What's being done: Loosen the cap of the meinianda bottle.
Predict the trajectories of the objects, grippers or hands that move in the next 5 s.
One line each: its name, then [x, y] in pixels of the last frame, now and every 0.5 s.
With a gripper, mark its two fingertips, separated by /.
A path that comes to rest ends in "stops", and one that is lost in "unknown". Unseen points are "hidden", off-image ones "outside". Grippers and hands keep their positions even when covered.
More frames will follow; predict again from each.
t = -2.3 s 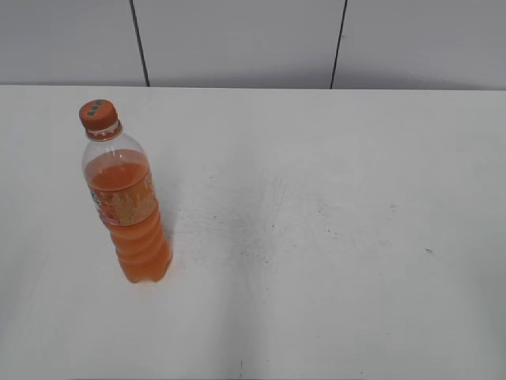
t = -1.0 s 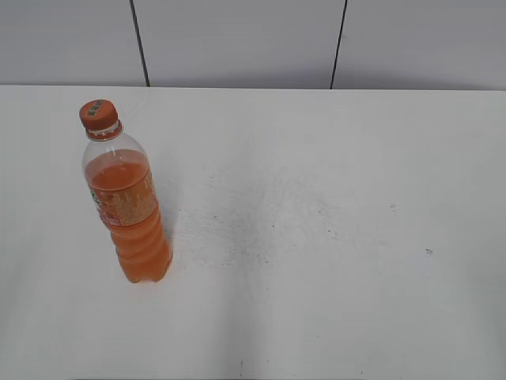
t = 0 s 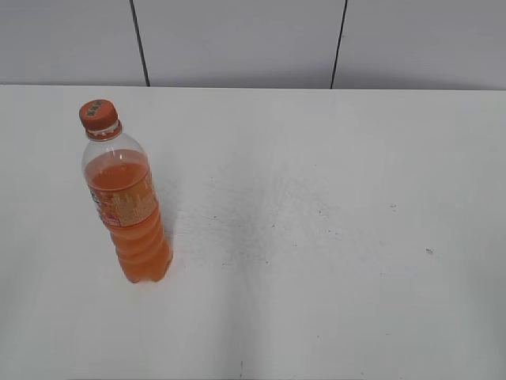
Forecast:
robot's left gripper: outside outside outside outside outside outside outside outside [12, 159]/[29, 177] [77, 210]/[87, 244] [95, 213]/[104, 247]

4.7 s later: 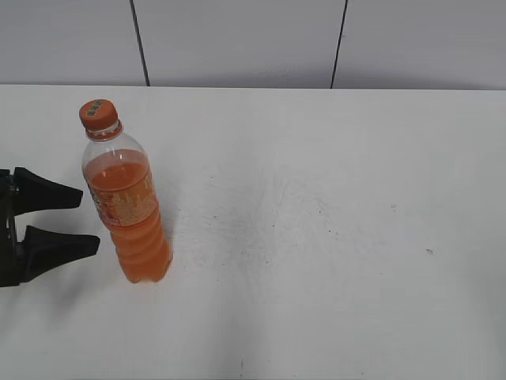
orange soda bottle: [126, 198] [126, 198] [126, 198] [126, 198] [126, 198] [127, 198] [128, 197] [142, 196] [175, 194] [208, 191] [242, 186]
orange bottle cap: [98, 115] [98, 115] [98, 115] [98, 115] [98, 115] [98, 113] [98, 111] [115, 110] [153, 111] [191, 111] [233, 105]
robot's left gripper: [80, 205]/[90, 239] [97, 209]/[108, 243] [114, 206]/[125, 240] [126, 209]/[136, 241] [141, 203]/[153, 235] [141, 210]/[151, 239] [142, 213]/[150, 236] [142, 211]/[150, 235] [173, 213]/[180, 239] [220, 204]/[229, 231] [256, 191]/[266, 218]

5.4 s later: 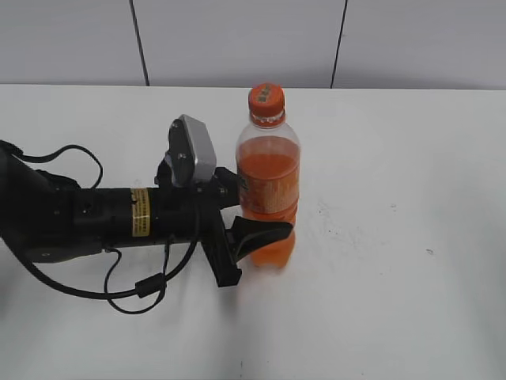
orange soda bottle: [269, 182] [280, 196] stops
orange bottle cap: [266, 100] [283, 114] stops
robot's left gripper: [276, 198]/[287, 224] [286, 209]/[297, 235] stops
robot's right gripper: outside outside outside outside [450, 55]/[490, 44] [306, 70]/[349, 56] [276, 111]/[316, 88] [273, 112]/[312, 89] [271, 122]/[307, 100] [268, 117]/[304, 96] [271, 125]/[304, 104]

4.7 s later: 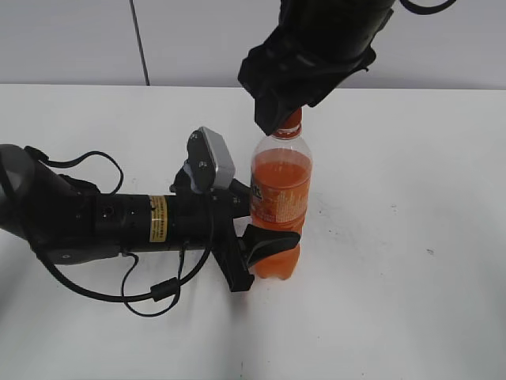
orange bottle cap: [285, 114] [285, 114] [285, 114] [285, 114] [346, 84] [410, 52] [474, 21] hidden [474, 193] [457, 208] [450, 217]
robot's right gripper: [270, 121]/[304, 100] [277, 124]/[301, 108] [286, 127]/[293, 106] [290, 129]/[286, 105] [284, 82]/[286, 57] [318, 51]/[341, 42] [456, 24]/[480, 21] [494, 143]/outside [464, 195]/[484, 193] [446, 212]/[465, 210] [441, 219]/[466, 216]

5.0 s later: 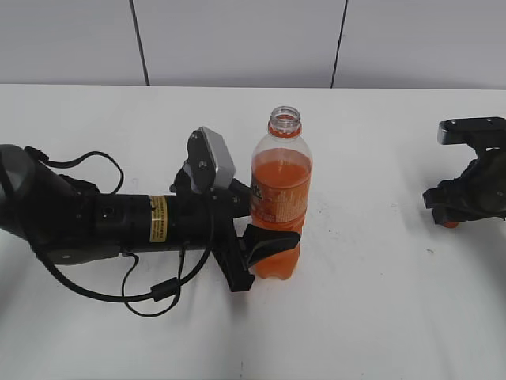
robot's left gripper: [283, 210]/[295, 234] [283, 208]/[297, 238] [281, 208]/[295, 250] [253, 223]/[257, 265] [203, 201]/[207, 241] [122, 137]/[144, 165] outside/[17, 130] outside outside outside outside
robot's right gripper: [440, 219]/[467, 216] [435, 223]/[474, 219] [434, 225]/[474, 221] [434, 225]/[473, 221] [440, 200]/[481, 196] [450, 170]/[493, 165] [459, 135]/[503, 129] [503, 105]/outside outside outside outside

